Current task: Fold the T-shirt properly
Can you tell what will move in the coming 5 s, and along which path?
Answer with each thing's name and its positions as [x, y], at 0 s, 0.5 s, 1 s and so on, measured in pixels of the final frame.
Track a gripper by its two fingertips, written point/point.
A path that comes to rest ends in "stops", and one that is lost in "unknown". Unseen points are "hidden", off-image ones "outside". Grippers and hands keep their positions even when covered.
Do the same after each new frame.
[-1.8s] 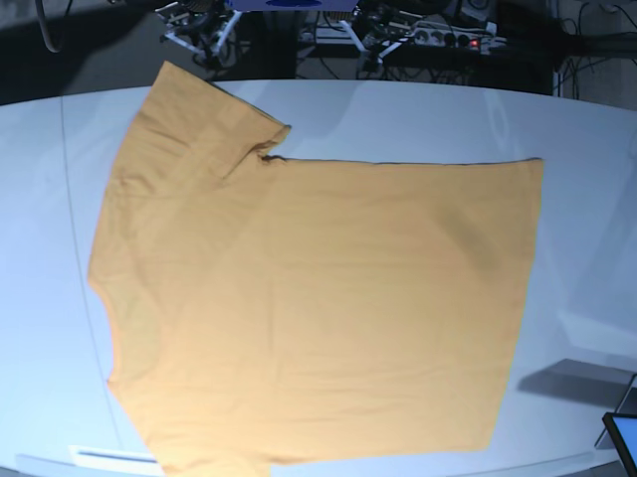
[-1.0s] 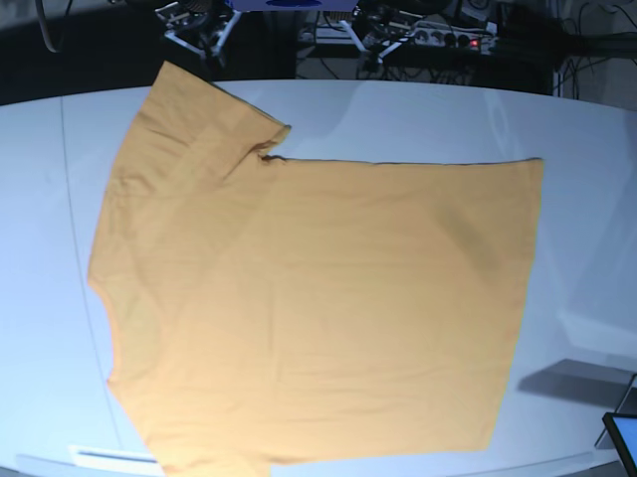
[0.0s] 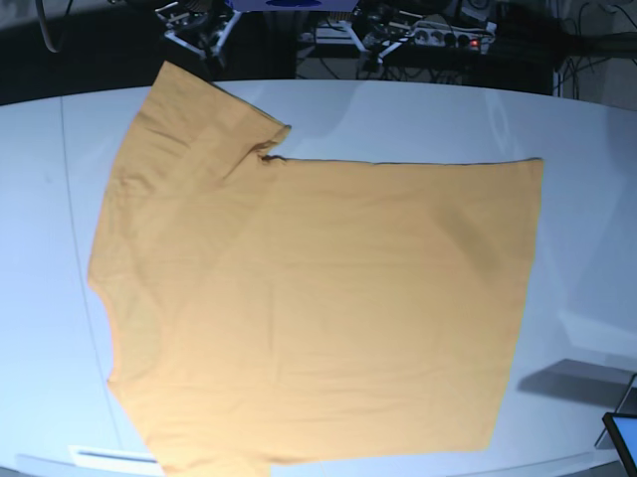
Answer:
robot's left gripper: [356, 32]/[356, 32] [356, 30]/[356, 30] [361, 20]/[361, 20] [360, 32]/[360, 32] [359, 45]/[359, 45] [358, 51]/[358, 51] [357, 51]/[357, 51] [358, 49]/[357, 49] [356, 49]/[356, 48] [354, 44]/[354, 44] [374, 33]/[374, 33]
robot's right gripper: [221, 39]/[221, 39] [221, 39]/[221, 39] [225, 43]/[224, 43] [228, 44]/[227, 44] [231, 56]/[230, 56] [240, 59]/[240, 59] [240, 59]/[240, 59] [240, 58]/[240, 58] [231, 42]/[231, 42] [233, 48]/[233, 48] [233, 28]/[233, 28]

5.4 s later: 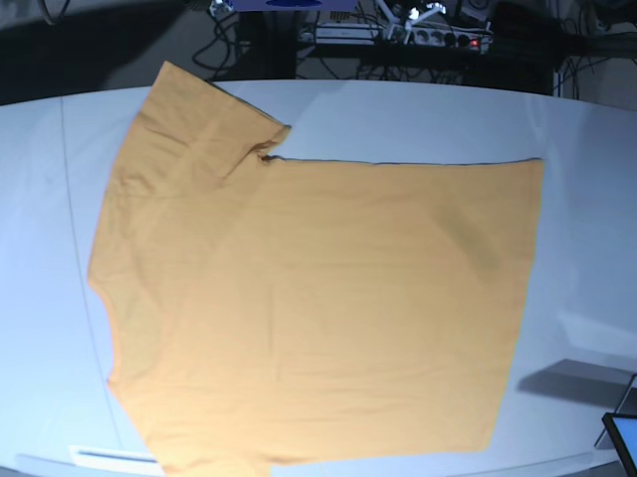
robot's left gripper: [386, 12]/[386, 12] [403, 2]/[403, 2] [401, 15]/[401, 15] [394, 9]/[394, 9] [430, 25]/[430, 25] [446, 46]/[446, 46] [477, 109]/[476, 109] [511, 118]/[511, 118] stops
robot's right gripper: [239, 1]/[239, 1] outside [211, 7]/[211, 7] [194, 15]/[194, 15] [154, 46]/[153, 46] [148, 85]/[147, 85] [133, 141]/[113, 143] [135, 161]/[103, 161] [102, 186]/[72, 185] [122, 172]/[94, 172] [137, 181]/[114, 178]

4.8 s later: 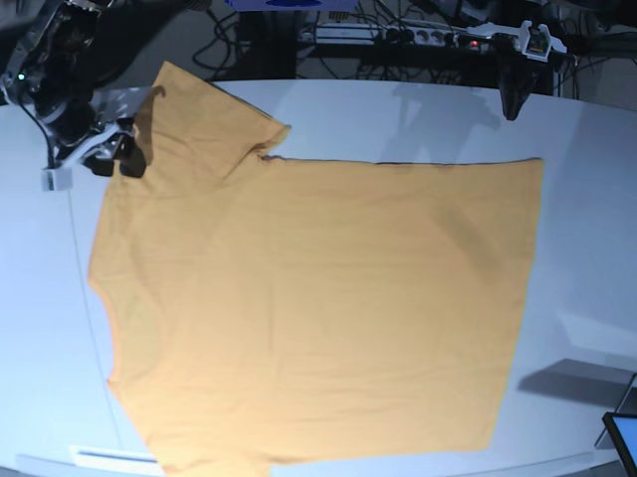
robot's left gripper: [511, 115]/[511, 115] [511, 115]/[511, 115] [510, 108]/[508, 108] [551, 124]/[534, 126] [537, 142]/[522, 146] [570, 129]/[557, 136] [573, 136]/[562, 144] [553, 160]/[542, 166] [538, 171]/[526, 176] [526, 192]/[515, 198] [509, 196]/[508, 196]
robot's right gripper: [136, 175]/[111, 173] [167, 182]/[142, 183] [157, 178]/[157, 178] [158, 178]/[157, 178] [154, 175]/[153, 175] stops

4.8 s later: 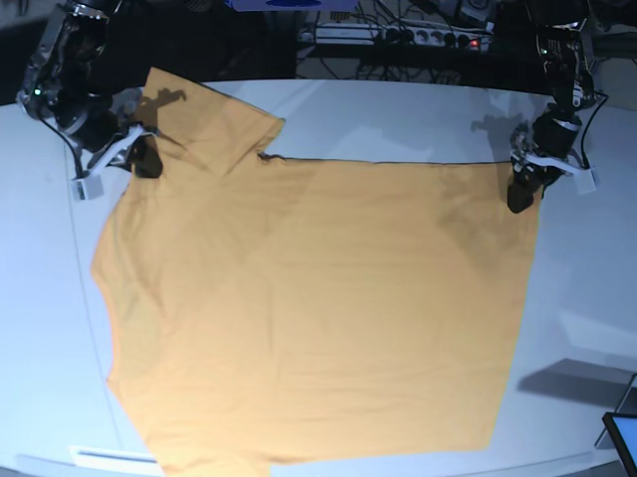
orange T-shirt: [303, 293] [303, 293] [299, 279] [303, 269] [314, 272] [316, 288] [320, 309] [323, 327] [321, 333] [320, 336] [320, 338]
robot's left gripper: [515, 196]/[505, 201] [509, 192]/[508, 192] [497, 174]/[497, 174] [526, 166]/[526, 166] [548, 180]/[548, 180] [546, 187]/[545, 187] [558, 218]/[558, 218] [567, 232]/[567, 233] [575, 260]/[574, 261] [563, 278]/[563, 278] [548, 289]/[548, 290]
robot's right gripper: [154, 174]/[153, 174] [154, 174]/[153, 174] [144, 158]/[143, 158] [135, 170]/[134, 171] [132, 186]/[131, 186] [128, 214]/[127, 214] [128, 247]/[127, 247] [157, 278]/[156, 278] [144, 298]/[143, 298] [160, 303]/[159, 304] [153, 321]/[152, 321]

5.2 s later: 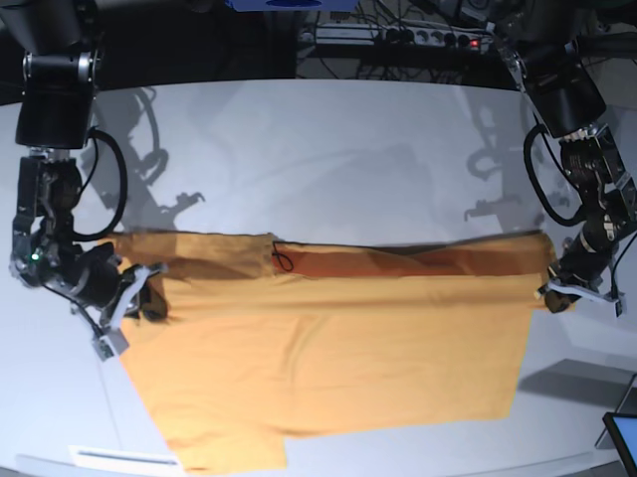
orange T-shirt: [320, 339] [317, 336] [317, 336] [317, 336] [317, 336] [317, 336] [318, 336] [320, 329] [325, 308] [330, 279] [333, 261]
robot's left gripper: [547, 306]/[547, 306] [564, 292]/[537, 308] [576, 300]/[534, 316] [546, 288]/[546, 288] [514, 289]/[514, 289] [529, 284]/[529, 284] [516, 264]/[516, 264] [522, 258]/[522, 258] [524, 228]/[524, 228] [528, 195]/[528, 195] [545, 169]/[545, 169]
robot's right gripper: [160, 316]/[159, 316] [171, 314]/[147, 321] [166, 332]/[126, 345] [166, 311]/[166, 311] [172, 315]/[172, 315] [180, 304]/[179, 304] [173, 290]/[173, 290] [174, 279]/[174, 279] [178, 249]/[178, 249] [191, 211]/[191, 211] [172, 178]/[172, 178]

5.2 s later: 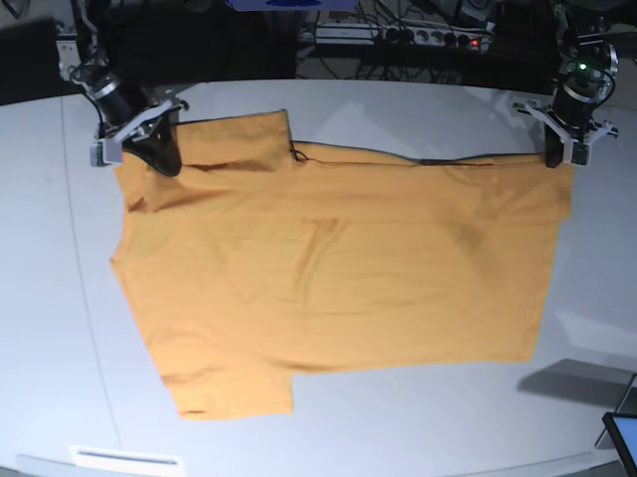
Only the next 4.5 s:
orange T-shirt: [333, 256] [334, 255] [334, 254] [334, 254] [334, 254] [338, 246] [340, 234] [342, 232] stops
robot's left gripper: [548, 160]/[548, 160] [569, 165]/[568, 165] [570, 195]/[570, 195] [552, 211]/[552, 211] [544, 198]/[544, 198] [556, 181]/[556, 181] [563, 165]/[562, 165] [567, 162]/[567, 162] [575, 156]/[575, 156] [590, 188]/[589, 188]
robot's right gripper: [173, 171]/[173, 171] [179, 161]/[179, 161] [185, 176]/[185, 176] [183, 215]/[182, 215] [180, 200]/[180, 200] [184, 177]/[184, 177] [185, 156]/[185, 156] [183, 156]/[182, 157] [181, 154]/[181, 155] [191, 169]/[191, 169]

